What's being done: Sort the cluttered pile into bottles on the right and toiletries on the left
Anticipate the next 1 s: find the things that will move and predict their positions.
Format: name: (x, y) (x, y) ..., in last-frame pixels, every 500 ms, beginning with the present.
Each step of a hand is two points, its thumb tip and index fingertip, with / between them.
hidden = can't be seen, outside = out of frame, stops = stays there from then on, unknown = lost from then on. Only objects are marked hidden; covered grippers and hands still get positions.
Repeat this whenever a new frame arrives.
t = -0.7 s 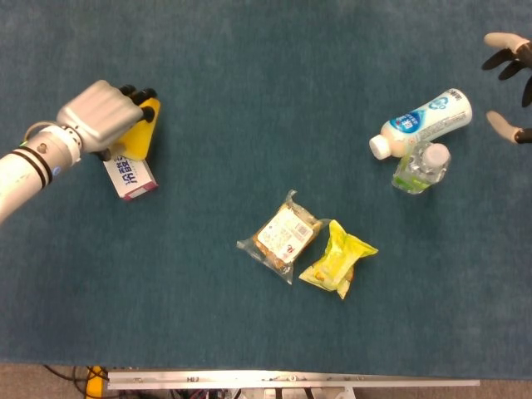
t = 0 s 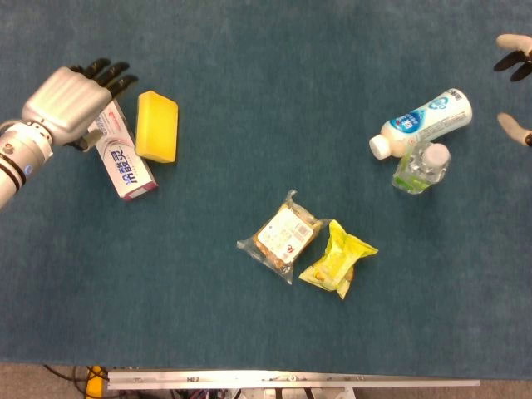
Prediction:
left hand: (100, 133)/(136, 79) (72, 111)/(96, 42) (18, 127)/(22, 57)
right hand: (500, 116)/(498, 40) (524, 121)/(524, 46) outside

